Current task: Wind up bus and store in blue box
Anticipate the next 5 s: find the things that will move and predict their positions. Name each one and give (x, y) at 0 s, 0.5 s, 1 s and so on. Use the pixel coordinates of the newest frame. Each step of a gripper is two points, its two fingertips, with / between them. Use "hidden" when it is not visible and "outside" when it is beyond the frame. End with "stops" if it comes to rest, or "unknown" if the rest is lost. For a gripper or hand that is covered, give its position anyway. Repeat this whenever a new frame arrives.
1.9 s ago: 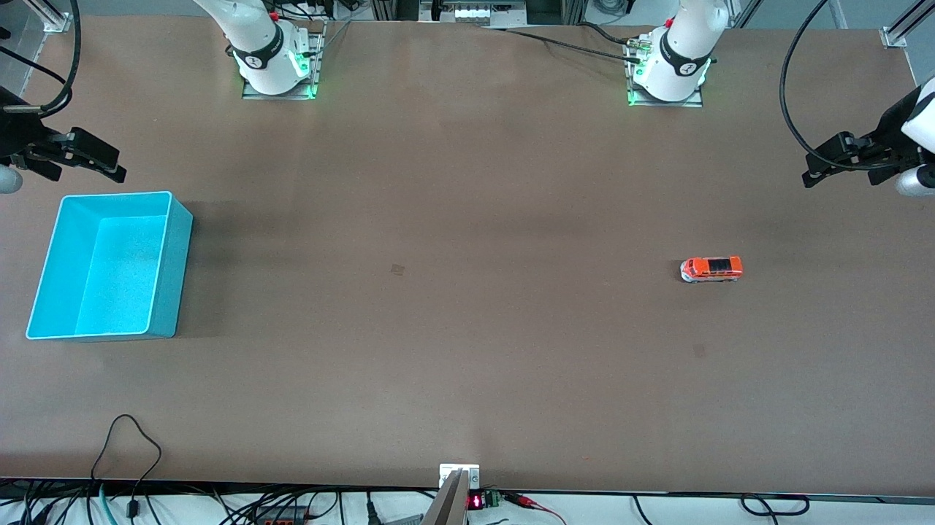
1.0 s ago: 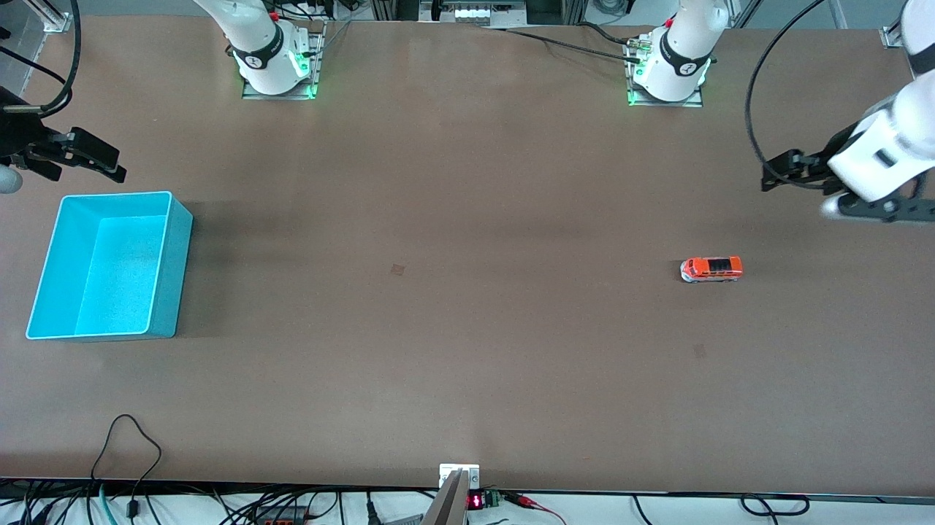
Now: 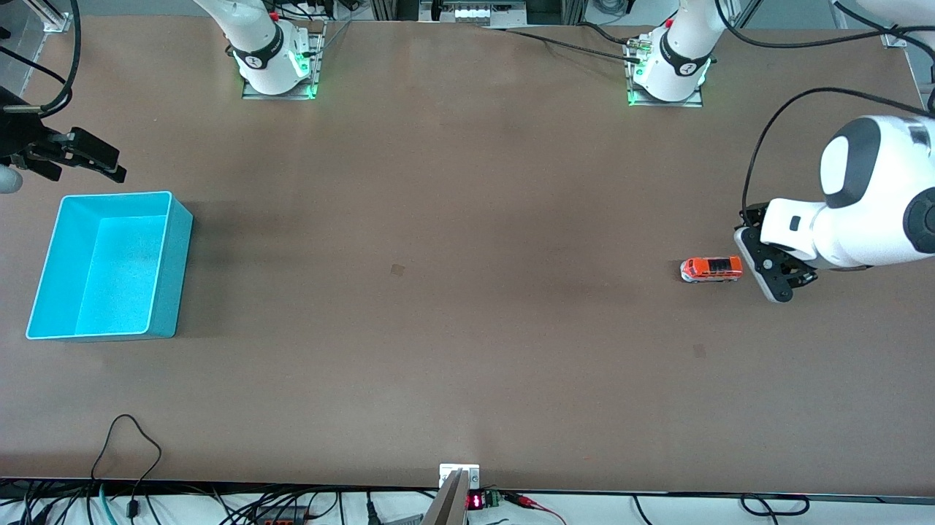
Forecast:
orange toy bus: (711, 268) (711, 268) (711, 268) (711, 268) (710, 268) (710, 268) (710, 268) (723, 268) (749, 269) (779, 269) (786, 267)
robot's left gripper: (740, 228)/(764, 269) (727, 245)/(740, 285) (724, 250)/(733, 288) (713, 249)/(721, 285) (707, 253)/(714, 282) (708, 258)/(712, 279) (708, 259)/(712, 279) (714, 258)/(718, 278) (763, 261)/(766, 281) (789, 261)/(793, 281) (786, 249)/(790, 277)

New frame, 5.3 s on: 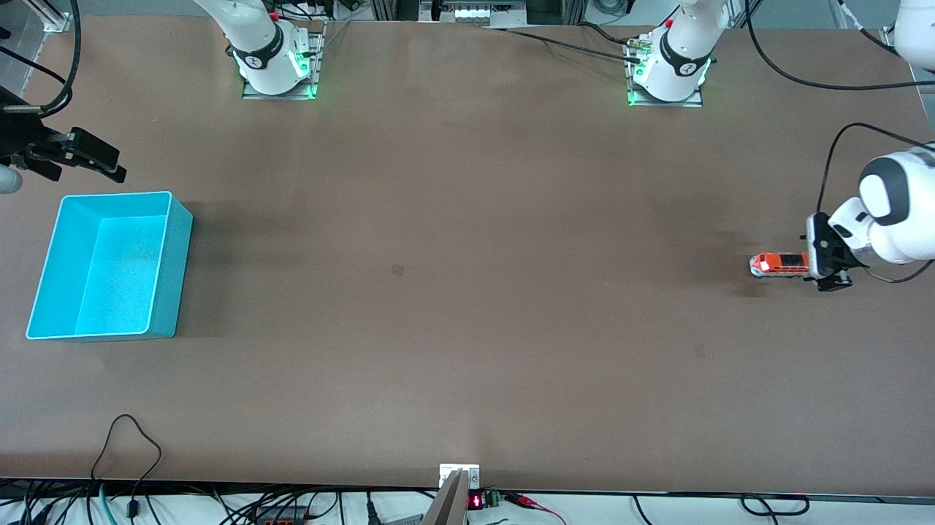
orange toy bus: (780, 264) (683, 264) (586, 264) (413, 264) (305, 264) (250, 264) (219, 264) stops
robot's left gripper: (803, 239)/(806, 277) (819, 233)/(819, 276) (789, 240)/(793, 284) (765, 253)/(779, 299) (771, 264)/(808, 303) (802, 279)/(859, 301) (823, 261)/(880, 261) (820, 237)/(877, 234) (813, 223)/(871, 220) (811, 211)/(868, 209) (812, 202)/(870, 200)
robot's right gripper: (61, 175)/(119, 177) (61, 175)/(119, 177) (61, 175)/(119, 177) (62, 176)/(120, 177) (63, 177)/(121, 179) (67, 180)/(124, 181) (85, 188)/(141, 189) (115, 186)/(166, 186) (158, 210)/(201, 191) (170, 236)/(199, 202) (187, 253)/(203, 216)

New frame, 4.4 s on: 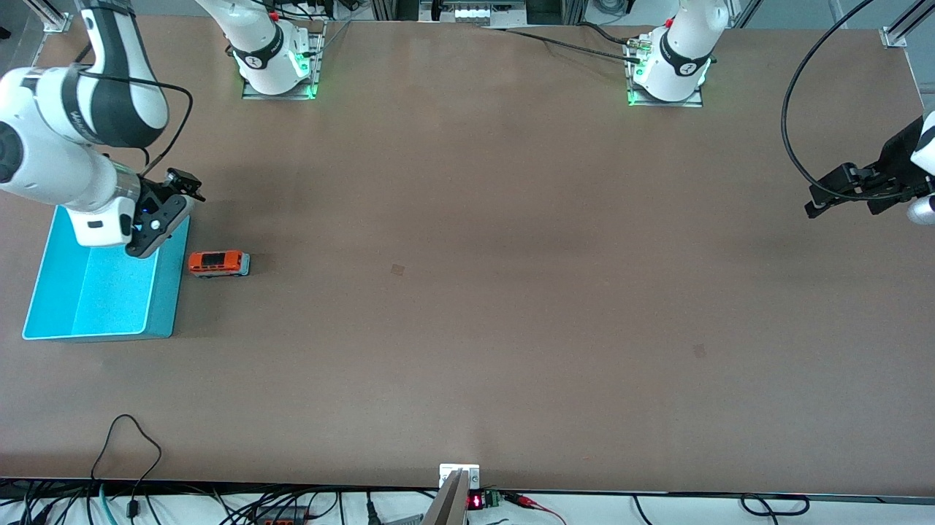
orange toy bus: (219, 264) (219, 264) (219, 264) (219, 264) (218, 265) (210, 264) (166, 247) (116, 233) (107, 237) (99, 244) (106, 247)
robot's left gripper: (811, 212)/(868, 209) (813, 203)/(871, 201) (800, 200)/(856, 198) (800, 199)/(856, 198) (800, 203)/(856, 201) (802, 208)/(858, 206) stops
robot's right gripper: (168, 233)/(198, 199) (186, 251)/(204, 213) (202, 266)/(214, 229) (214, 278)/(225, 242) (219, 275)/(224, 255) (209, 276)/(223, 257) (164, 255)/(190, 245) (89, 235)/(115, 234) (101, 246)/(125, 247) (92, 249)/(115, 250) (97, 253)/(120, 253)

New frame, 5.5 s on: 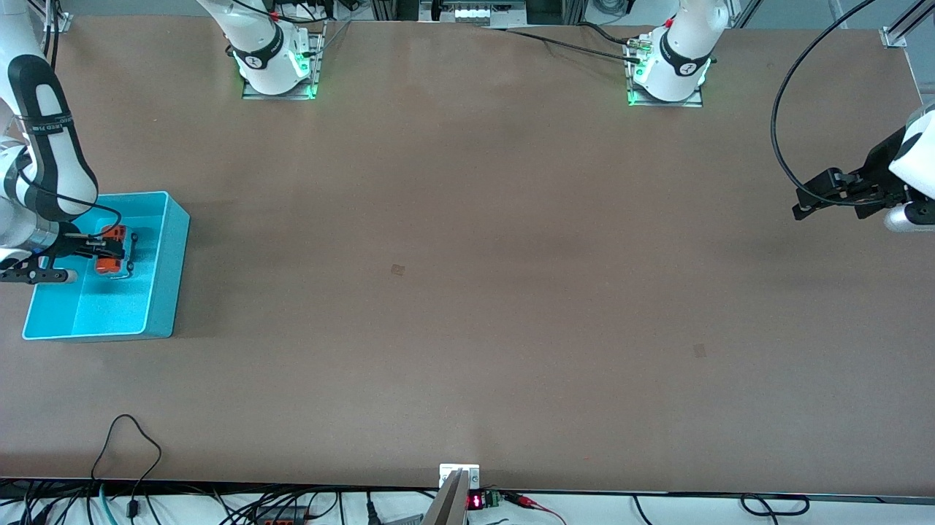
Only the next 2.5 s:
robot's left gripper: (798, 214)/(855, 213) (798, 215)/(855, 214) (797, 211)/(854, 210) (796, 202)/(852, 201) (794, 196)/(851, 195) (794, 195)/(850, 194)
robot's right gripper: (94, 254)/(122, 254) (73, 257)/(114, 257) (27, 246)/(79, 240) (45, 208)/(104, 204) (53, 182)/(116, 177) (56, 180)/(117, 176)

